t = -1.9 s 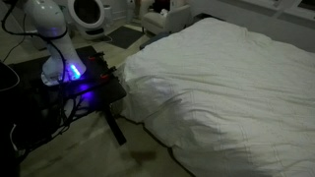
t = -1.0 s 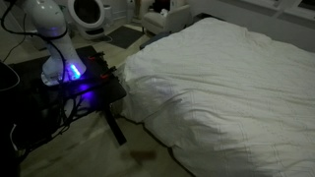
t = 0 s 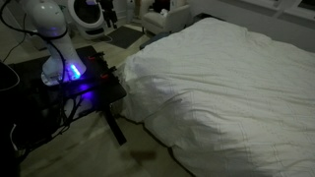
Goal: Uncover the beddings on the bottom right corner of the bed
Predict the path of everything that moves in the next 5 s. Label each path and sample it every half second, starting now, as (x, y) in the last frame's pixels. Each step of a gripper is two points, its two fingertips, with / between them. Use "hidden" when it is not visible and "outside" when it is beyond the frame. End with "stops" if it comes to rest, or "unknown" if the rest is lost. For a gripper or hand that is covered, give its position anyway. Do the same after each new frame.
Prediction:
gripper: (116, 28)/(110, 27) (117, 39)/(111, 38) (119, 44)/(114, 43) (125, 45)/(120, 45) (126, 44)/(122, 43) (134, 43)/(129, 42) (138, 52)/(132, 51) (140, 58)/(134, 57) (139, 59)/(133, 58) (137, 61)/(132, 60) (137, 61)/(135, 61)

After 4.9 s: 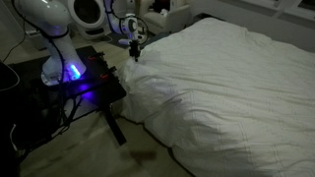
gripper: (137, 61)/(135, 61) (138, 61)/(138, 61) (146, 58)/(146, 58) (159, 59)/(159, 59) (169, 61)/(169, 61) (179, 65)/(179, 64) (188, 68)/(192, 65) (172, 55)/(174, 51) (160, 45)/(158, 41) (155, 43)/(149, 40) (155, 53)/(147, 50)

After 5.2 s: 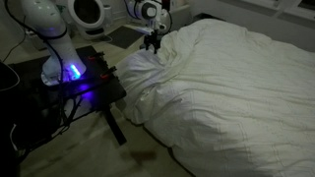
gripper: (155, 54)/(147, 50) (154, 52)/(147, 47) (155, 60)/(148, 56) (154, 64)/(151, 62) (159, 60)/(159, 59) (170, 53)/(170, 53) (181, 52)/(181, 52) (197, 54)/(197, 54) (206, 58)/(206, 58) (208, 66)/(209, 66) (207, 66)/(207, 66)

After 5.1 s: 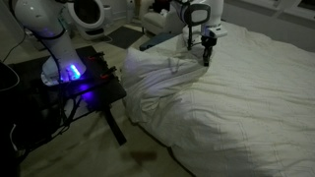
gripper: (207, 66)/(207, 66) (208, 66)/(209, 63) (204, 62)/(204, 56) (189, 44)/(186, 38) (173, 35)/(168, 30) (157, 34)/(155, 30) (141, 41)/(141, 38) (136, 50)/(135, 48) (142, 56)/(136, 53) (146, 56)/(137, 54) (148, 54)/(137, 54)

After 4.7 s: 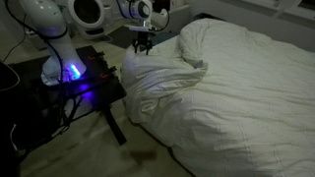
gripper: (147, 55)/(136, 53) (150, 54)/(139, 55) (155, 58)/(146, 62) (151, 65)/(143, 67) (148, 64)/(142, 64) (146, 62)/(145, 62) (148, 67)/(147, 66) (159, 72)/(158, 71) (174, 64)/(173, 64) (186, 60)/(186, 60) (202, 66)/(201, 65)

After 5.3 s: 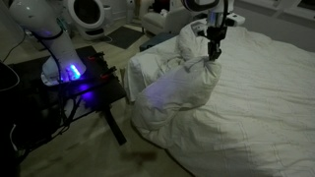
gripper: (211, 65)/(211, 65) (223, 65)/(223, 64) (229, 72)/(229, 71) (227, 68)/(233, 64) (204, 59)/(208, 54) (175, 53)/(177, 49) (153, 55)/(154, 52) (144, 61)/(146, 59) (146, 67)/(143, 66) (156, 75)/(150, 74) (167, 92)/(157, 88)

